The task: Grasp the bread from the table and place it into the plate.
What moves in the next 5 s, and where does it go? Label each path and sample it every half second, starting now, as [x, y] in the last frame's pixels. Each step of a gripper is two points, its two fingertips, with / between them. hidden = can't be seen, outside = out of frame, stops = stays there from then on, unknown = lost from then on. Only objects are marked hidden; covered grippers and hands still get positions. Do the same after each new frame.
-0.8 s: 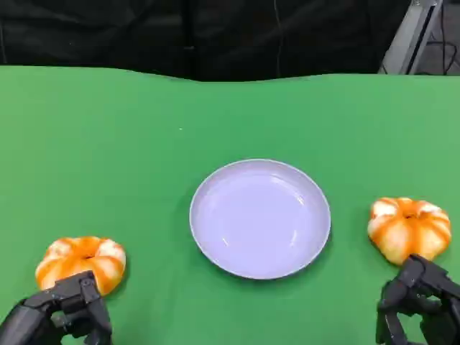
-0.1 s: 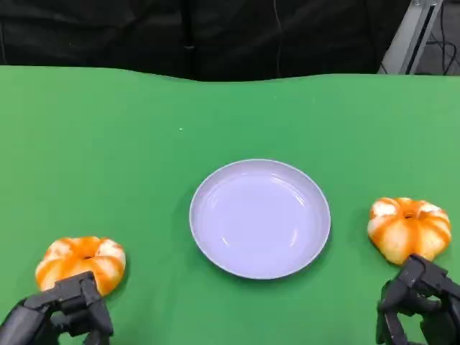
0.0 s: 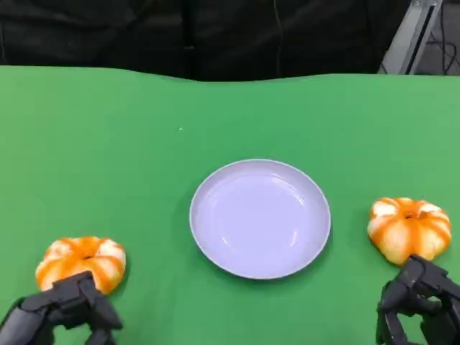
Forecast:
orange and white bread: [80, 272] [80, 272] [80, 272] [80, 272] [94, 254] [107, 236] [177, 209] [262, 179] [264, 203] [276, 239] [275, 240]
left gripper: [104, 338]/[117, 326] [113, 334]/[121, 248] [97, 310]/[106, 231] [102, 313]/[105, 246] [115, 291]/[115, 232] [129, 268]/[125, 218] [195, 240]/[194, 193] [274, 211]/[277, 164] [274, 236]/[282, 192] [267, 240]/[285, 178] [225, 235]/[238, 214]

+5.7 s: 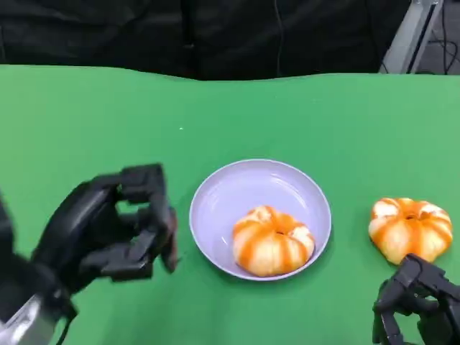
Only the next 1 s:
left gripper: [165, 229]/[171, 265] [130, 282]/[121, 307] [109, 314]/[91, 332]

